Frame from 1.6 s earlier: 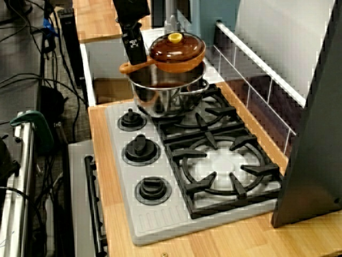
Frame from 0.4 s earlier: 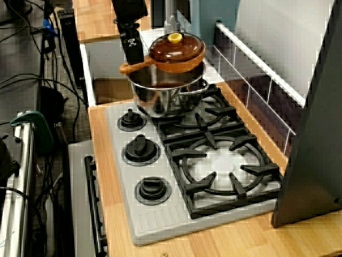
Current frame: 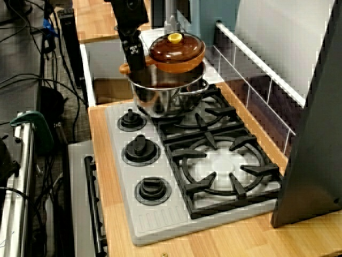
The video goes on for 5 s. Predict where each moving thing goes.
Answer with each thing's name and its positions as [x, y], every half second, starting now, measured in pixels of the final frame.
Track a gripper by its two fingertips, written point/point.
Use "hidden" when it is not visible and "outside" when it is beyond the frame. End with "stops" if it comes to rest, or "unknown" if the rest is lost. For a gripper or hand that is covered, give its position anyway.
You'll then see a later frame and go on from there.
orange frying pan: [171, 57] [171, 57] [171, 57] [171, 56] [170, 52] [167, 38] [165, 40] [163, 58] [171, 88] [191, 128] [207, 134]
tinted lid with yellow knob: [177, 47] [177, 47] [177, 47] [177, 46] [176, 43] [174, 27] [173, 29] [169, 47] [176, 78] [197, 121] [215, 128]
black robot gripper: [139, 70]/[137, 59] [142, 72]/[140, 62] [145, 74]/[142, 64] [144, 72]/[142, 63] [142, 67]/[140, 58] [137, 53]/[135, 45] [131, 56]/[130, 47] [123, 74]/[124, 64] [129, 102]/[131, 91] [148, 140]/[151, 128] [168, 146]/[169, 133]

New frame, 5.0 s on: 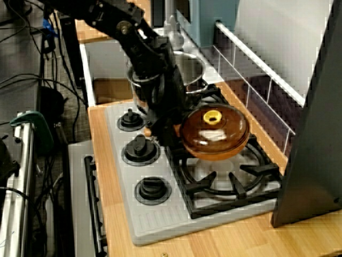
orange frying pan: [207, 134] [209, 138] [210, 141] stops
tinted lid with yellow knob: [215, 128] [216, 133] [218, 138] stops
black robot gripper: [168, 146]/[169, 133] [165, 143]/[167, 129] [162, 140]/[166, 124] [157, 128]/[163, 111] [151, 110]/[159, 90] [149, 93]/[157, 74] [146, 76]/[154, 58] [147, 84]/[155, 66] [149, 99]/[157, 78] [152, 107]/[157, 91] [159, 100]/[162, 88]

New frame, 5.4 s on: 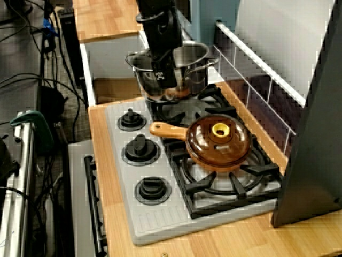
steel pot: [172, 72] [185, 76] [189, 82] [190, 84] stops
black robot gripper: [168, 88]/[169, 79] [184, 93]/[184, 83] [188, 97]/[188, 88] [183, 105]/[185, 90] [177, 97]/[181, 80] [176, 102]/[180, 83] [174, 106]/[180, 85] [174, 111]/[181, 88] [180, 119]/[187, 94] [178, 123]/[186, 97] [199, 131]/[205, 107]

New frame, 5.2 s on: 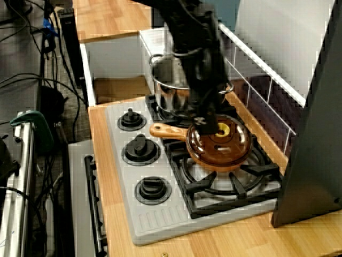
orange frying pan: [211, 142] [211, 142] [211, 142] [211, 142] [205, 141] [196, 141] [188, 141] [184, 140] stops
tinted lid with yellow knob: [220, 140] [220, 140] [219, 140] [219, 140] [213, 140] [204, 139] [195, 138] [192, 135] stops
black robot gripper: [207, 134]/[212, 111] [223, 143]/[224, 124] [228, 143]/[229, 126] [233, 143]/[234, 128] [229, 143]/[230, 131] [221, 141]/[220, 128] [211, 134]/[209, 121] [200, 125]/[201, 111] [186, 118]/[189, 100] [172, 111]/[178, 89] [170, 115]/[176, 92]

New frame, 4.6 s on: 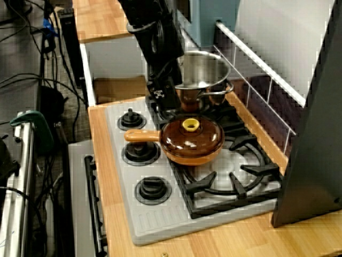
tinted lid with yellow knob: [192, 135] [192, 135] [192, 135] [192, 135] [192, 135] [193, 136] [193, 136] [189, 132] [189, 111] [186, 101] [177, 97]
black robot gripper: [169, 110]/[175, 87] [170, 116]/[176, 93] [171, 123]/[177, 99] [178, 131]/[182, 109] [189, 138]/[191, 119] [192, 138]/[193, 124] [194, 137]/[193, 126] [191, 132]/[191, 122] [190, 110]/[189, 101] [187, 99]/[186, 90] [178, 95]/[178, 86]

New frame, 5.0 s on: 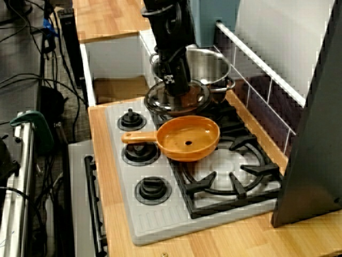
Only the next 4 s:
tinted lid with yellow knob: [177, 97] [184, 84] [199, 81] [211, 82] [217, 81] [216, 78] [218, 78] stops
black robot gripper: [178, 95]/[178, 86] [184, 82]/[184, 73] [200, 79]/[200, 70] [214, 80]/[213, 70] [221, 78]/[220, 69] [219, 76]/[218, 67] [222, 76]/[221, 67] stops

